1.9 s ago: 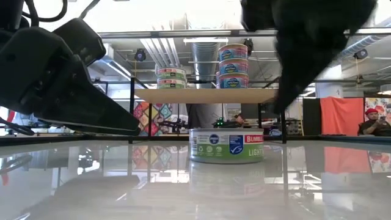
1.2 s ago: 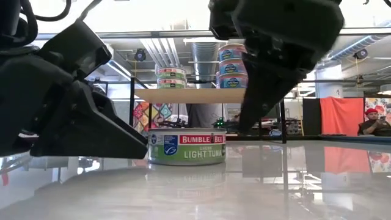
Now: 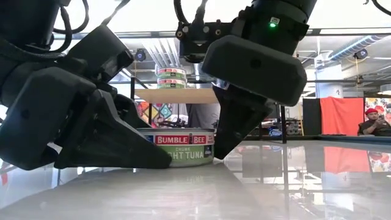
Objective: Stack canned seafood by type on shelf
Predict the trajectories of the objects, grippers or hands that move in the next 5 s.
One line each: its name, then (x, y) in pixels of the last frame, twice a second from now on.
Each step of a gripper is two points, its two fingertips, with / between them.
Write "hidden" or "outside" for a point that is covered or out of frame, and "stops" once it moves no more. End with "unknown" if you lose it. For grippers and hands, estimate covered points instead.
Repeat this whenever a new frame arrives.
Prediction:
green tuna can: (175, 147) (174, 144) (166, 101) (147, 13) (152, 17) (165, 47) (169, 49) (170, 61) stops
robot's left gripper: (171, 148)/(169, 162) (176, 144)/(178, 151) (167, 115)/(165, 103) (152, 27)/(139, 7) (158, 24)/(146, 11) (170, 52)/(161, 43) (175, 53)/(162, 45) (175, 66)/(164, 60) stops
robot's right gripper: (214, 143)/(214, 143) (214, 141)/(214, 141) (231, 96)/(231, 96) outside outside (172, 24)/(172, 24) (168, 28)/(168, 28) (167, 38)/(167, 38) (167, 52)/(167, 52) (166, 57)/(166, 57) (166, 57)/(166, 57)

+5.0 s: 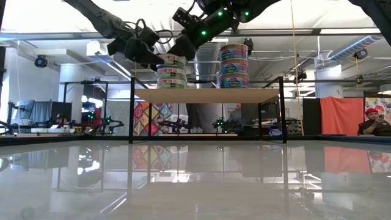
robot's left gripper: (177, 67)/(165, 60) (177, 71)/(166, 65) (177, 71)/(166, 65) (176, 71)/(166, 65) (173, 74)/(165, 67) (165, 61)/(156, 54) (157, 31)/(146, 21) (144, 21)/(132, 4) (137, 26)/(123, 7) (134, 41)/(126, 26) (127, 34)/(117, 19)
robot's right gripper: (166, 57)/(166, 57) (169, 62)/(169, 62) (170, 64)/(170, 64) (170, 65)/(170, 65) (172, 68)/(172, 68) (169, 61)/(169, 61) (185, 37)/(185, 37) (189, 36)/(189, 36) (198, 74)/(198, 74) (192, 88)/(192, 88) (182, 80)/(182, 80)

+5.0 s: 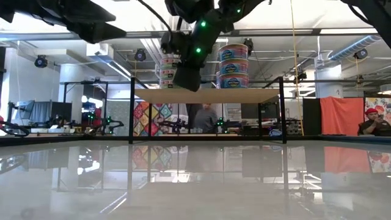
robot's left gripper: (127, 34)/(117, 19) (126, 15)/outside (126, 17)/(126, 0) (123, 18)/(121, 2) (122, 21)/(121, 8) (110, 22)/(106, 8) (110, 44)/(108, 33) (102, 41)/(100, 31) (102, 46)/(99, 37) (101, 48)/(99, 39) (105, 54)/(101, 45)
robot's right gripper: (182, 80)/(182, 80) (171, 22)/(171, 22) (184, 29)/(184, 29) (185, 26)/(185, 26) (181, 13)/(181, 13) outside (226, 14)/(226, 14) (250, 29)/(250, 29) (274, 35)/(274, 36) (284, 47)/(284, 47) (295, 55)/(295, 55)

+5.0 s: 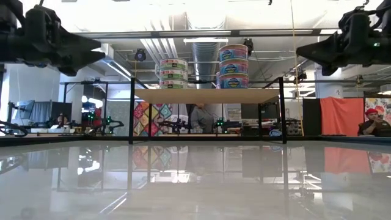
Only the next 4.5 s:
robot's left gripper: (105, 54)/(101, 45) (104, 55)/(98, 47) (104, 60)/(99, 54) (105, 62)/(98, 56) (105, 70)/(96, 63) (106, 73)/(97, 67) stops
robot's right gripper: (295, 55)/(295, 55) (304, 54)/(304, 54) (313, 38)/(313, 38) (311, 53)/(311, 53) (307, 58)/(306, 58) stops

